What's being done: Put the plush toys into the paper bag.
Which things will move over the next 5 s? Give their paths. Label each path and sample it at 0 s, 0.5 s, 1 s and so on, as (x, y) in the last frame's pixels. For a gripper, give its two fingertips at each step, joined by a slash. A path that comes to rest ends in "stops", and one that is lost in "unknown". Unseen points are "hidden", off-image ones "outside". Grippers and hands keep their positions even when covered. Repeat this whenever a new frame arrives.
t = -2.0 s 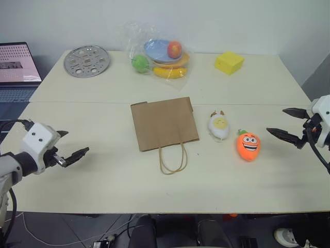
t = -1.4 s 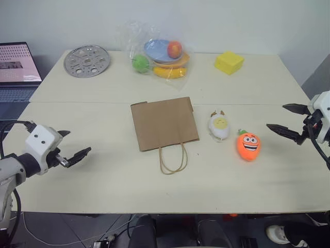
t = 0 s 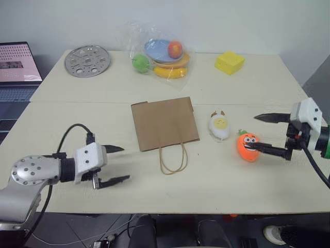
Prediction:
brown paper bag: (166, 125) (166, 125) (166, 125) (166, 125) (166, 125) (166, 125) (169, 125) (168, 122) (168, 122) (168, 119) (161, 109)
left gripper: (124, 149)/(130, 177) (161, 153)/(161, 182) (171, 150)/(168, 176) (175, 148)/(172, 173) (176, 145)/(173, 169) (175, 156)/(173, 168) (172, 159)/(172, 162) (172, 128)/(172, 130) (175, 114)/(175, 116) (167, 84)/(168, 86) (163, 44)/(164, 47)
right gripper: (254, 117)/(244, 144) (232, 141)/(228, 172) (230, 146)/(226, 178) (230, 145)/(226, 177) (230, 143)/(226, 175) (230, 142)/(226, 174) (228, 141)/(223, 172) (212, 134)/(204, 157) (182, 128)/(179, 134) (181, 111)/(173, 125) (181, 114)/(171, 127)

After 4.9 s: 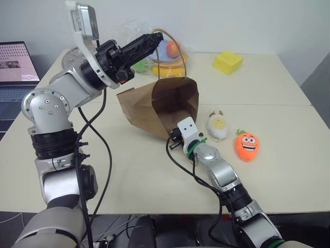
brown paper bag: (161, 107) (164, 115) (171, 115) (170, 116) (168, 115) (169, 115) (168, 116) (170, 116) (169, 116) stops
white egg plush toy: (219, 126) (219, 126) (219, 126) (218, 125) (203, 128) (181, 128) (166, 126) (165, 127) (163, 127) stops
orange carrot plush toy: (249, 146) (249, 146) (249, 146) (249, 146) (249, 146) (249, 146) (249, 146) (249, 146) (249, 146) (249, 143) (208, 133)
left gripper: (162, 35)/(163, 38) (167, 82)/(168, 84) (171, 96)/(172, 98) (169, 95)/(170, 98) (168, 94)/(169, 96) (168, 92)/(169, 95) (166, 89)/(167, 92) (168, 88)/(168, 90) (167, 88)/(168, 91) (166, 89)/(167, 91) (164, 85)/(165, 87)
right gripper: (180, 115)/(171, 127) (181, 112)/(170, 126) (204, 112)/(194, 130) (223, 123)/(215, 136) (210, 126)/(208, 136) (190, 127)/(192, 133) (172, 121)/(168, 127) (199, 119)/(194, 143) (242, 134)/(237, 160) (251, 140)/(249, 151) (215, 131)/(214, 140)

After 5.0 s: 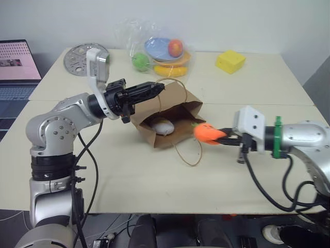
brown paper bag: (168, 115) (167, 115) (168, 115) (166, 116) (167, 116) (174, 114) (181, 112) (182, 112) (182, 112) (182, 112) (186, 112)
white egg plush toy: (162, 126) (164, 127) (165, 127) (162, 128) (161, 129) (167, 123) (173, 118) (173, 116) (173, 116) (173, 116) (176, 117)
orange carrot plush toy: (208, 133) (178, 111) (181, 120) (178, 120) (178, 122) (182, 115) (186, 109) stops
left gripper: (164, 85)/(165, 87) (166, 83)/(166, 86) (166, 80)/(167, 83) (166, 79)/(166, 82) (164, 78)/(165, 81) (168, 69)/(169, 71) (172, 59)/(173, 62) (160, 61)/(168, 72) (145, 83)/(153, 96) (148, 99)/(159, 115) (154, 106)/(164, 126)
right gripper: (215, 131)/(214, 140) (179, 108)/(177, 116) (183, 101)/(176, 129) (207, 134)/(196, 152) (194, 146)/(193, 150) (201, 126)/(200, 128) (208, 105)/(206, 107) (217, 94)/(206, 104) (232, 103)/(222, 124) (225, 113)/(219, 140) (222, 117)/(217, 143)

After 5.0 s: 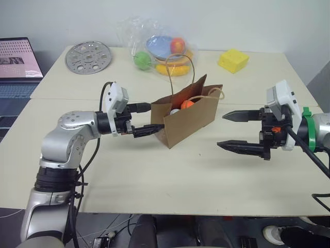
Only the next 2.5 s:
brown paper bag: (186, 112) (186, 113) (191, 116) (200, 123) (202, 128) (204, 132)
orange carrot plush toy: (188, 109) (189, 110) hidden hidden hidden (206, 125)
left gripper: (154, 106)/(164, 126) (161, 109)/(178, 126) (169, 111)/(176, 119) (173, 117)/(175, 121) (156, 115)/(160, 130) (130, 114)/(136, 136)
right gripper: (222, 117)/(217, 143) (219, 118)/(213, 144) (228, 116)/(218, 142) (247, 118)/(233, 145) (261, 115)/(248, 142) (277, 111)/(267, 138)

